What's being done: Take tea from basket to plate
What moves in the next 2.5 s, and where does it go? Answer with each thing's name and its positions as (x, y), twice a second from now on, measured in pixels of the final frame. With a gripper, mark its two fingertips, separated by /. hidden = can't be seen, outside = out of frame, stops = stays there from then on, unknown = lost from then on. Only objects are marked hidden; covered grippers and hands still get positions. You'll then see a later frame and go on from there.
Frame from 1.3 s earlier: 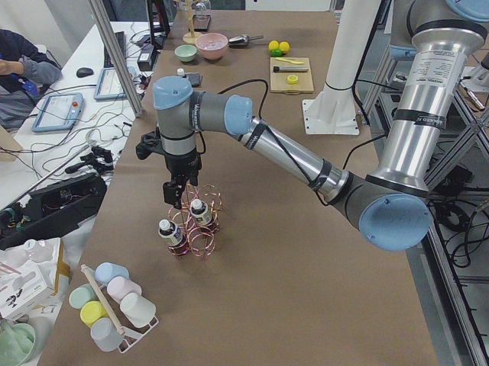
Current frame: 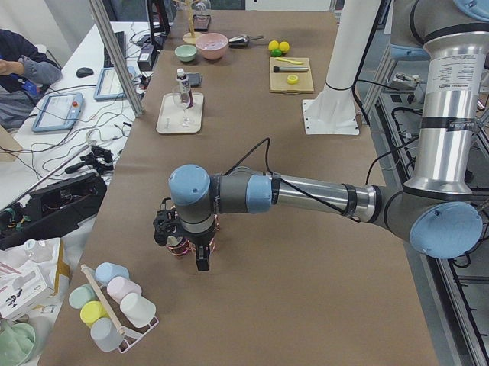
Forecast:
robot's left gripper: (207, 269)/(206, 240) (206, 278)/(205, 249) stops

